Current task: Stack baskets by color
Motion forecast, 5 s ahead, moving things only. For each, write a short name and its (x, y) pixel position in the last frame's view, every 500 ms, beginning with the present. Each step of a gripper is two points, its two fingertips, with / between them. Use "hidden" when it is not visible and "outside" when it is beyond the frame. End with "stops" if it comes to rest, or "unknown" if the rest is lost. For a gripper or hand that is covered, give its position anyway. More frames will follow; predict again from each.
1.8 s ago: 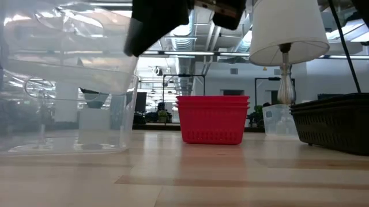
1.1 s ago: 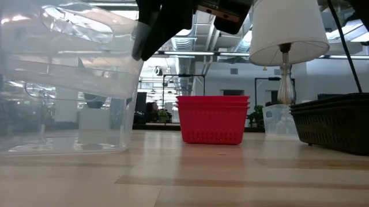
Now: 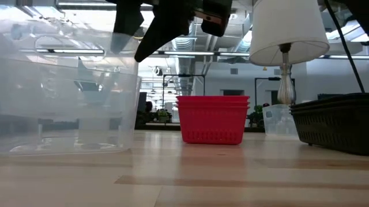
clear plastic bin: (66, 73) (66, 81) (67, 87) (67, 87) (67, 87) (67, 87) (67, 87) (67, 87) (67, 87) (67, 87) (73, 87)
clear plastic bin: (285, 121) (285, 121) (285, 121) (285, 121) (285, 121) (279, 116) (263, 104) (208, 52) (142, 3) (111, 14) (99, 35)
right black gripper: (114, 53)/(137, 62) (168, 36)/(181, 41) (220, 35)/(226, 37) (252, 82)/(264, 80) (263, 101)/(274, 98) (262, 107)/(269, 106) (252, 93)/(255, 92) outside outside outside (125, 23)/(129, 26)

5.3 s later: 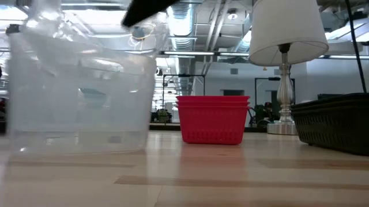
clear plastic bin: (80, 108) (108, 109) (119, 109) (119, 109) (115, 109) (88, 108) (75, 108) (72, 108) (56, 107) (47, 107) (47, 107)
clear plastic bin: (81, 87) (109, 90) (120, 90) (120, 90) (117, 90) (90, 90) (77, 89) (74, 89) (58, 91) (48, 91) (48, 91)
clear plastic bin: (97, 38) (117, 52) (121, 63) (121, 71) (118, 72) (91, 71) (78, 70) (75, 71) (58, 74) (48, 75) (48, 75)
right black gripper: (122, 24)/(127, 27) (140, 45)/(146, 49) (150, 50)/(156, 53) (176, 48)/(183, 49) (175, 52)/(181, 54) (146, 37)/(152, 42) (142, 48)/(147, 52) (157, 71)/(162, 74) (165, 70)/(169, 72) (184, 78)/(187, 80) (205, 96)/(209, 97)

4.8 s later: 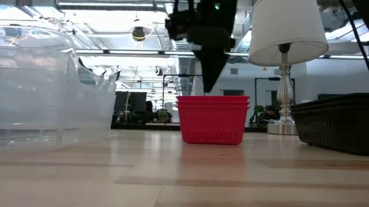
stack of red baskets: (213, 119) (213, 119) (217, 119) (221, 118) stops
right black gripper: (205, 92)/(208, 93) (205, 103)/(209, 104) outside outside outside outside outside (305, 23)/(301, 30) (304, 45)/(300, 50) (307, 46)/(303, 51) (306, 47)/(302, 52)
left black gripper: outside outside outside outside outside (63, 1)/(52, 0) (72, 9)/(55, 1) (81, 25)/(65, 10) (86, 47)/(77, 37) (87, 58)/(80, 56) (86, 60)/(78, 50)

